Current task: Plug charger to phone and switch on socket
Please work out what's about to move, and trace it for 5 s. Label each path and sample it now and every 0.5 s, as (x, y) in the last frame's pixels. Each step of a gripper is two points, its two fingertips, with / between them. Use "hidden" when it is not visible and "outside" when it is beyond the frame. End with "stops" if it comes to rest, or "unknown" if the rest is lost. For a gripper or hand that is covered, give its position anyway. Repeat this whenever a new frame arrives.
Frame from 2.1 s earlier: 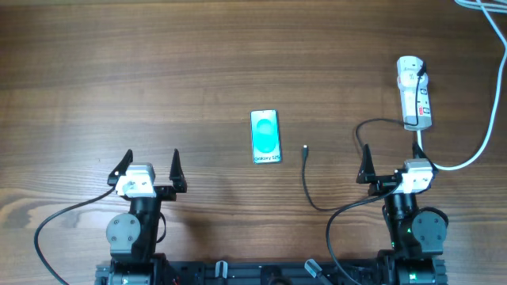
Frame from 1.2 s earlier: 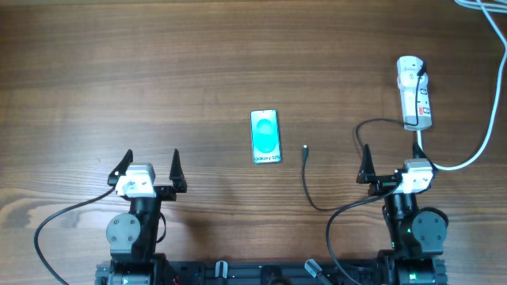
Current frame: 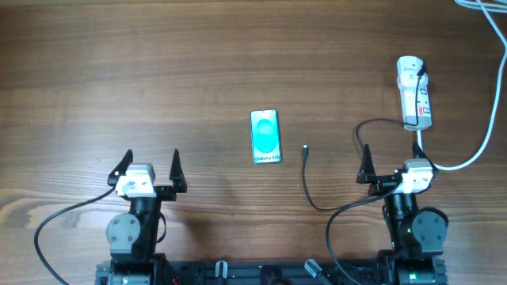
robot's left gripper: (132, 151)/(175, 151) (162, 140)/(202, 167) (169, 117)/(203, 112) (225, 131)/(268, 124) (243, 128)/(281, 118) (250, 125)/(287, 116) (248, 135)/(283, 130) (249, 133)/(285, 129) (247, 138)/(282, 135) stops

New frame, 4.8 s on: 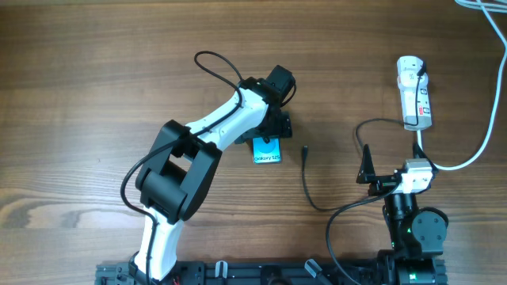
phone with turquoise screen: (265, 136) (265, 136) (265, 136) (264, 136) (264, 136) (264, 136) (272, 140) (281, 144) (274, 114) (260, 92) (253, 87)
robot's left gripper: (247, 139)/(282, 135) (248, 140)/(282, 137) (248, 139)/(282, 136) (251, 138)/(279, 136) (252, 138)/(279, 136) (252, 138)/(278, 137) (252, 143)/(277, 141) (271, 146)/(297, 140) (280, 122)/(292, 99) (255, 101)/(258, 70) (253, 99)/(255, 68)
robot's right gripper: (367, 146)/(412, 143) (367, 146)/(412, 143) (367, 146)/(412, 143) (367, 146)/(412, 143) (367, 146)/(412, 143) (367, 146)/(412, 143) (367, 146)/(412, 143) (367, 146)/(412, 143) (367, 146)/(412, 143) (367, 146)/(412, 143) (358, 146)/(400, 140)

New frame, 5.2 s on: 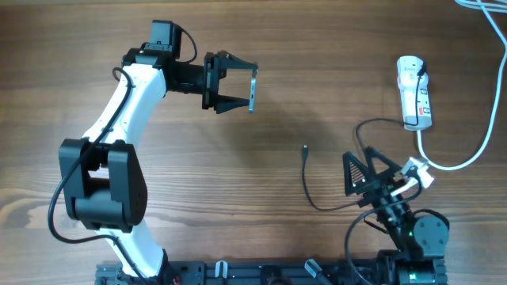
phone with turquoise screen: (253, 87) (253, 86) (253, 85) (253, 85) (253, 85) hidden hidden hidden hidden hidden (268, 70)
robot's left gripper: (252, 100)/(256, 69) (252, 97)/(256, 66) (252, 97)/(255, 66) (252, 97)/(255, 66) (252, 97)/(255, 66) (252, 99)/(256, 69) (254, 100)/(258, 69) (254, 100)/(258, 68) (255, 100)/(259, 68) (256, 101)/(261, 57) (256, 98)/(260, 60)
robot's right gripper: (347, 154)/(365, 148) (334, 153)/(360, 151) (323, 168)/(349, 179) (353, 151)/(394, 162) (251, 125)/(293, 113) (245, 85)/(280, 83) (246, 86)/(267, 86) (250, 87)/(264, 87) (256, 84)/(259, 84) (263, 81)/(264, 81) (272, 64)/(272, 65)

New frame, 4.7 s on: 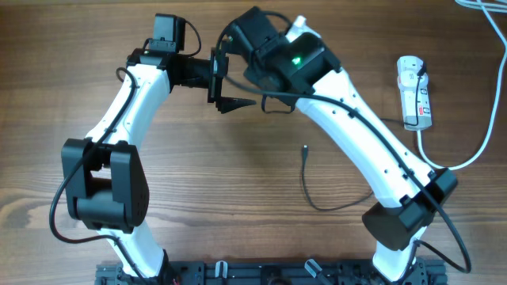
phone with turquoise screen: hidden (268, 70) (268, 75) (268, 77) (268, 76) (268, 74) (264, 77) (251, 87) (242, 94) stops
robot's left gripper: (256, 101)/(261, 57) (256, 97)/(260, 61) (258, 92)/(261, 58) (259, 85)/(261, 65) (260, 78)/(260, 73) (260, 75)/(260, 74) (256, 71)/(256, 70) (243, 88)/(243, 88) (238, 90)/(239, 90) stops
robot's right gripper: (276, 73)/(277, 74) (271, 66)/(272, 67) (269, 79)/(269, 81) (268, 78)/(268, 79) (266, 73)/(266, 75) (260, 58)/(266, 90) (322, 63)/(366, 90) (294, 111)/(337, 115) (302, 151)/(316, 153) (305, 158)/(317, 160) (302, 157)/(314, 159)

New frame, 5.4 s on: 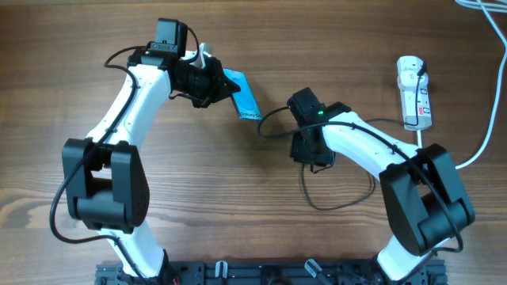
phone with turquoise screen: (242, 94) (242, 94) (242, 95) (242, 95) (258, 87) (274, 80) (290, 72) (290, 74) (291, 76) stops
black charger cable: (364, 154) (364, 154) (364, 154) (364, 154) (359, 151) (355, 148) (350, 144) (349, 141) (348, 139) stops
robot's left gripper: (238, 90)/(239, 90) (238, 91)/(239, 90) (238, 91)/(238, 91) (238, 91)/(238, 91) (245, 80)/(246, 79) (264, 50)/(264, 50) (287, 67)/(287, 67) (286, 69)/(287, 69) (288, 71)/(288, 71) stops
robot's right gripper: (302, 158)/(313, 160) (301, 159)/(310, 161) (302, 159)/(309, 160) (303, 159)/(308, 159) (304, 161)/(304, 161) (294, 147)/(294, 147) (295, 150)/(296, 150) (292, 139)/(293, 139) (294, 135)/(294, 135) stops

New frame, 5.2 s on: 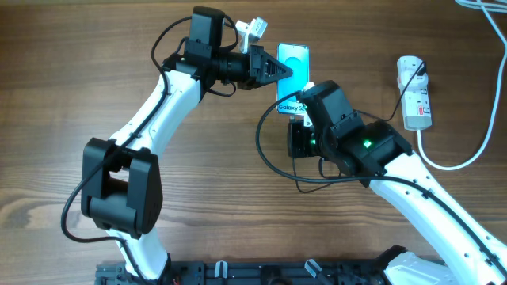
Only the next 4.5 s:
phone with turquoise screen: (293, 78) (294, 79) (294, 80) (294, 80) (294, 80) (294, 80) (295, 81) (295, 80) (289, 84) (269, 98)
robot's left gripper: (290, 73)/(290, 73) (290, 74)/(291, 74) (291, 74)/(291, 74) (291, 74)/(291, 74) (291, 75)/(291, 74) (292, 75)/(292, 75) (293, 75)/(293, 75) (293, 75)/(293, 75) (293, 76)/(293, 76) (262, 100)/(262, 100)
robot's right gripper: (293, 134)/(293, 134) (293, 134)/(294, 134) (294, 133)/(294, 133) (294, 134)/(295, 134) (294, 134)/(295, 134) (294, 134)/(294, 134) (295, 134)/(295, 134) (295, 131)/(295, 131) (284, 120)/(306, 118) (281, 129)/(321, 134)

